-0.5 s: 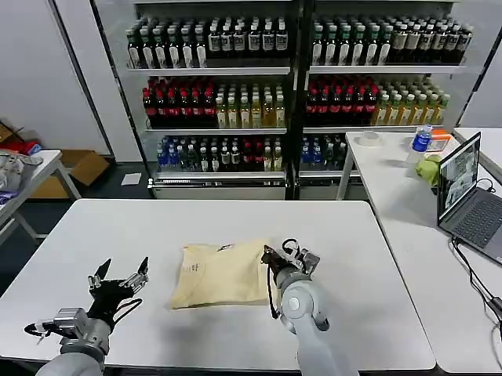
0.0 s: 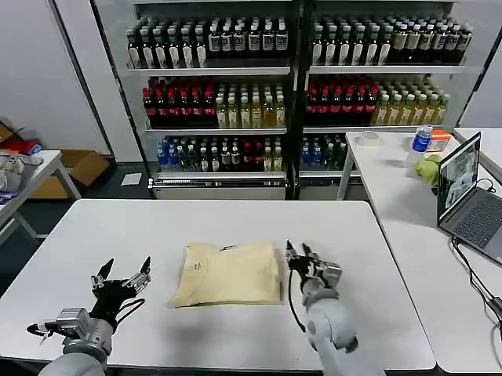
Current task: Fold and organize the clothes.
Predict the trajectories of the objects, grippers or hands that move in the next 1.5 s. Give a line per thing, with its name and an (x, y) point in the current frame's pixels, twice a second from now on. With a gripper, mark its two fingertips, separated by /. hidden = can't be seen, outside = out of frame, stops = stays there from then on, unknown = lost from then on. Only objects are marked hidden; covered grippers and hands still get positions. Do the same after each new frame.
robot's right gripper: (275, 241)/(298, 245) (304, 244)/(333, 243) (318, 257)/(350, 255) (329, 260)/(363, 258)

